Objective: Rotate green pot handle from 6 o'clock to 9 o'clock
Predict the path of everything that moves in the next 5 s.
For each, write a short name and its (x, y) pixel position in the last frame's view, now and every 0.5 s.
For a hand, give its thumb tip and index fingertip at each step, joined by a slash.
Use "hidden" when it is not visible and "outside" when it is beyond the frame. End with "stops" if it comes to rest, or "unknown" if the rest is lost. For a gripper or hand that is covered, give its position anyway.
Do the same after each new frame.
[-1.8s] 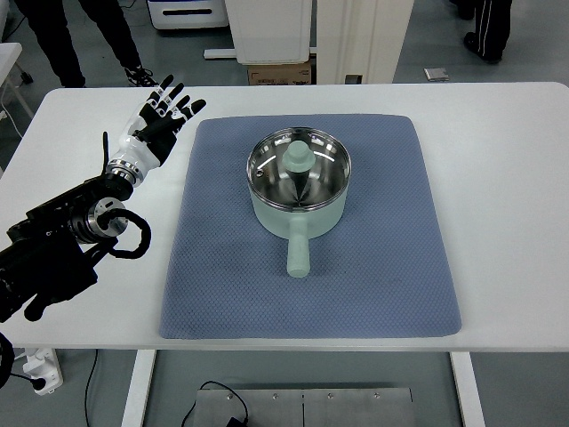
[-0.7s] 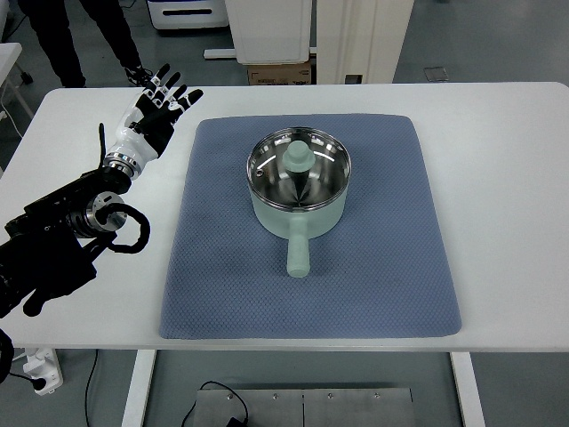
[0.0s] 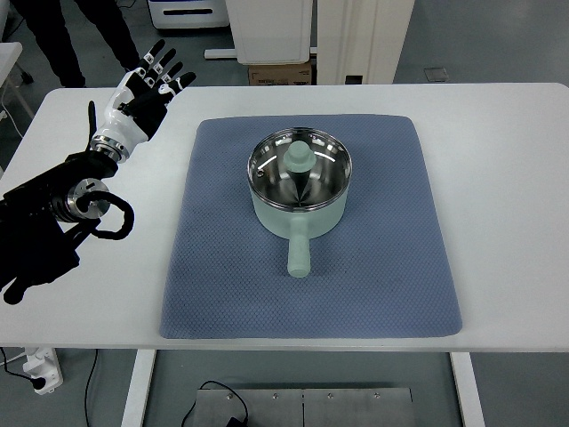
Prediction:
black and white robot hand: (194, 76)/(163, 41) (243, 120)/(265, 41) (293, 164)/(367, 40) (316, 226)/(426, 101) (298, 317)/(413, 262) (279, 333)/(386, 304) (269, 324)/(368, 298) (264, 314)/(359, 294) (269, 310)/(365, 293) (243, 306)/(338, 291) (211, 296)/(305, 282)

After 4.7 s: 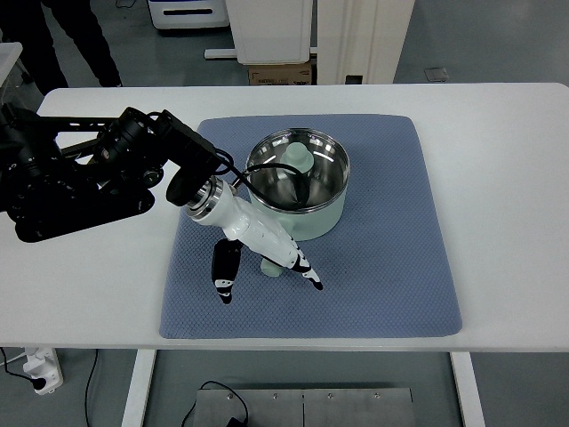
green pot with lid: (296, 189) (291, 189) (284, 186) (281, 183) (278, 180) stops
black and white robot hand: (227, 302)/(321, 288) (196, 289)/(289, 276) (168, 274)/(258, 265) (152, 257)/(239, 245) (139, 241)/(222, 227) (138, 237)/(219, 220) (170, 256)/(254, 233) (276, 225)/(354, 163) (272, 120)/(304, 55) (220, 46)/(200, 6) (210, 66)/(177, 35)

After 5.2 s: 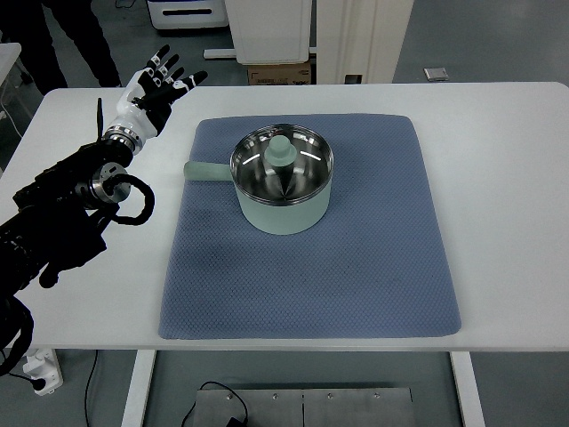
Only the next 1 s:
black and white robot hand: (206, 74)/(168, 46) (211, 90)/(173, 67) (226, 100)/(189, 77)

